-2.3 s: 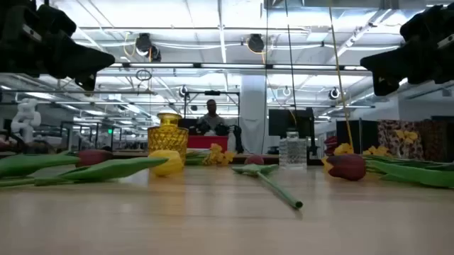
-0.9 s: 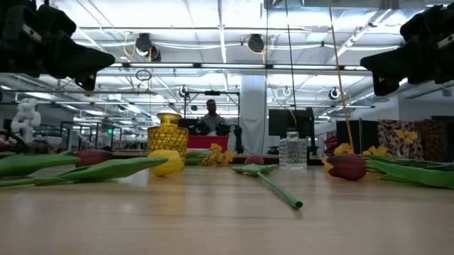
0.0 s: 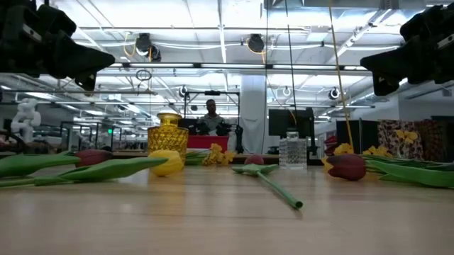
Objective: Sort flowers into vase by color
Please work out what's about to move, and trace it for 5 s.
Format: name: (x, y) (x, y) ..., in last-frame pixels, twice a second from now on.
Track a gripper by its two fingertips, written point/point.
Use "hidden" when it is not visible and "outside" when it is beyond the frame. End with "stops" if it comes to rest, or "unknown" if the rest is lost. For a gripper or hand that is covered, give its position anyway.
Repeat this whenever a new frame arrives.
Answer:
robot's left gripper: (113, 62)/(111, 60) (113, 62)/(111, 60) (113, 62)/(111, 60) (113, 62)/(111, 60) (113, 62)/(111, 60) (113, 62)/(112, 60) (113, 62)/(112, 60) (115, 61)/(113, 59) (115, 13)/(114, 11) outside outside
robot's right gripper: (361, 63)/(361, 63) (361, 63)/(361, 63) (361, 62)/(361, 62) (361, 62)/(361, 62) (364, 27)/(364, 27) outside outside outside (307, 0)/(307, 0) (305, 43)/(305, 43) (299, 67)/(299, 67)

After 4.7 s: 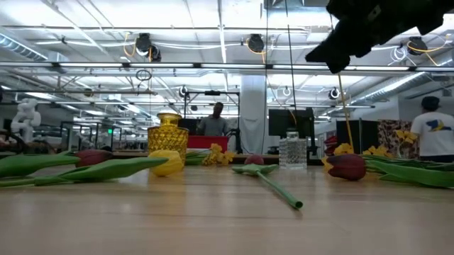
robot's left gripper: outside (162, 3)/(161, 1) (165, 21)/(164, 18) (121, 32)/(120, 29) (75, 72)/(74, 70) outside outside outside outside outside (7, 155)/outside
robot's right gripper: (305, 59)/(305, 59) (298, 77)/(298, 77) (305, 87)/(305, 87) (310, 93)/(310, 93) (316, 71)/(316, 71) (314, 66)/(314, 66) (318, 60)/(318, 60) (320, 59)/(320, 59) (318, 66)/(318, 66) (308, 105)/(308, 105) (268, 100)/(270, 105)

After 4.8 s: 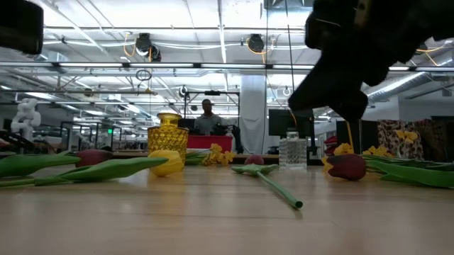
yellow tulip: (99, 170) (99, 170) (109, 159) (110, 89) (89, 11) hidden hidden hidden (363, 34) (375, 100) (372, 164)
robot's left gripper: outside (15, 192)/(6, 199) (19, 200)/(19, 200) (90, 88)/(90, 87) outside outside outside outside outside outside (234, 0)/outside
robot's right gripper: (289, 104)/(289, 107) (263, 90)/(265, 96) (289, 84)/(287, 91) (308, 23)/(304, 36) outside outside outside outside (381, 74)/(381, 74) (422, 147)/(422, 147) (427, 159)/(432, 161)

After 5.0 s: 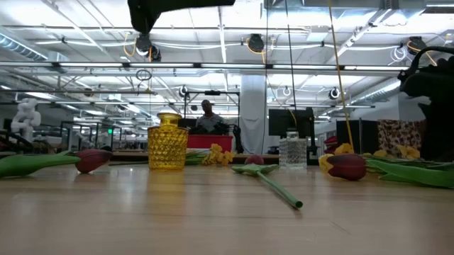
yellow tulip: (372, 164) (372, 164) (372, 164) (371, 164) (371, 164) (371, 164) (371, 164) (360, 163) stops
bunch of small yellow flowers: (390, 159) (390, 159) (391, 159) (393, 159) (395, 156) (398, 152) (401, 147) (372, 158) (371, 159) (370, 160) (367, 155)
robot's left gripper: (234, 0)/outside (236, 18)/outside (240, 19)/outside (241, 20)/outside (241, 20)/outside (241, 19)/outside outside outside (231, 4)/outside (236, 7)/outside (237, 4)/outside
robot's right gripper: (427, 159)/(432, 161) (410, 149)/(423, 156) (420, 172)/(433, 175) (415, 134)/(424, 136) (449, 139)/outside (450, 162)/outside outside outside outside outside outside

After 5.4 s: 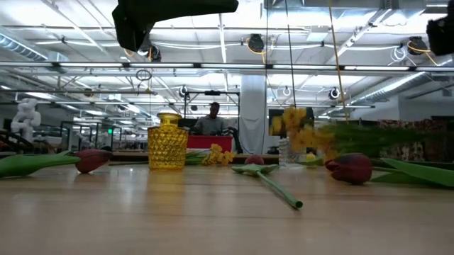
dark red tulip: (392, 171) (392, 171) (392, 171) (392, 171) (392, 171) hidden hidden (353, 6) (346, 4) hidden hidden
bunch of small yellow flowers: (355, 136) (370, 127) (379, 139) (379, 160) stops
robot's left gripper: (237, 4)/outside (236, 5)/outside (237, 3)/outside (237, 4)/outside (237, 3)/outside (237, 2)/outside (237, 1)/outside outside outside outside outside
robot's right gripper: outside outside outside outside outside outside (394, 10)/(394, 10) outside outside outside outside

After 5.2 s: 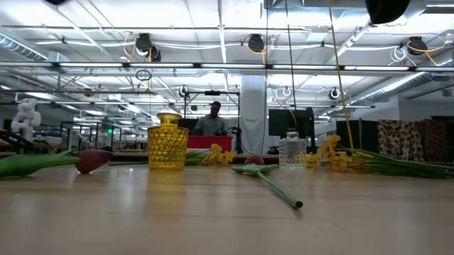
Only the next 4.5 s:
dark red tulip: hidden (82, 73) (75, 96) (73, 131) (77, 159) stops
robot's left gripper: outside outside outside outside outside (103, 110)/(121, 96) (259, 84)/(278, 62) (287, 112)/(315, 102) (276, 131)/(302, 120) (257, 161)/(281, 155)
robot's right gripper: outside outside outside/(340, 3) (330, 21)/(328, 31) (342, 41)/(338, 48) (341, 44)/(338, 49) (347, 48)/(344, 54) (369, 80)/(366, 80) stops

